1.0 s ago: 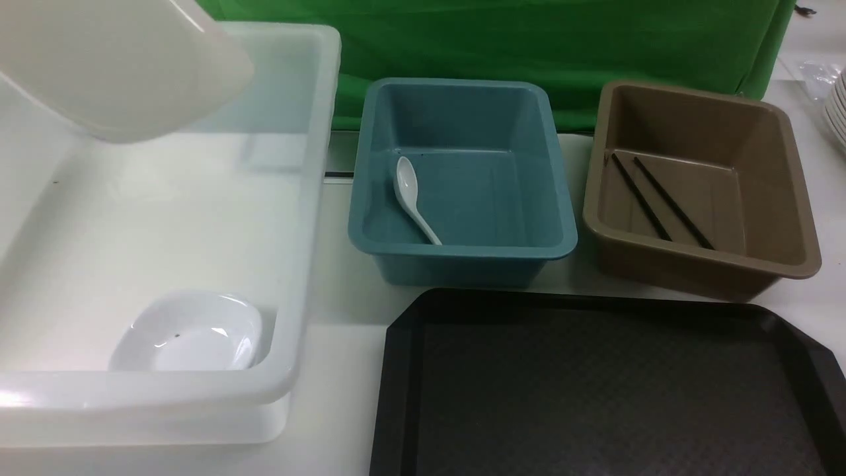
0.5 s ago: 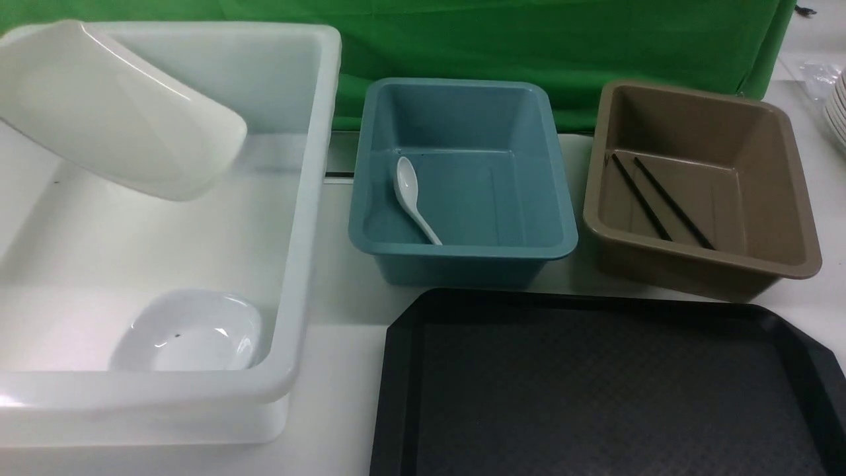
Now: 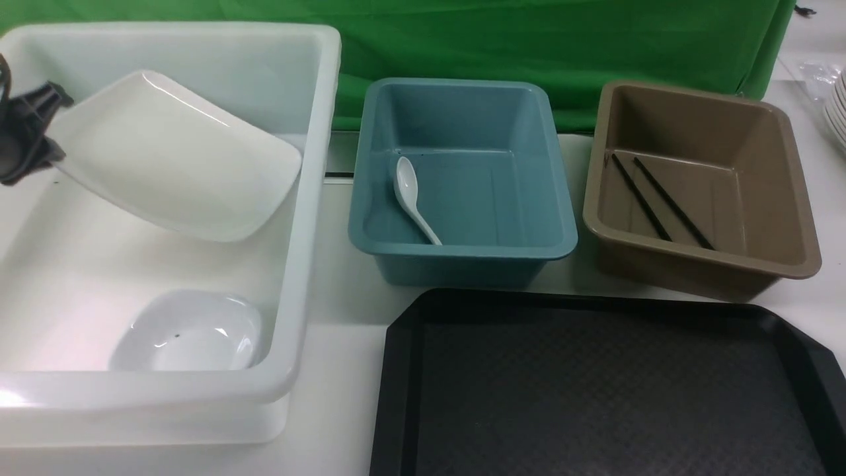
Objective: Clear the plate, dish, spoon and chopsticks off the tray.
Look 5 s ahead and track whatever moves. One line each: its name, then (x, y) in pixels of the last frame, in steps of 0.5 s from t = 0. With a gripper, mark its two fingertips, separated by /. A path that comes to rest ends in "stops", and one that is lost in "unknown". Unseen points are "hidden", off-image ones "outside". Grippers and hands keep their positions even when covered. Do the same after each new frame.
white square plate: (178, 156) (190, 176) (197, 201) stops
robot's left gripper: (57, 148)/(58, 147) (69, 193)/(74, 190) (68, 237)/(98, 225) (19, 160)/(34, 157) outside outside outside outside outside (5, 426)/(8, 426) (5, 426)/(8, 426)

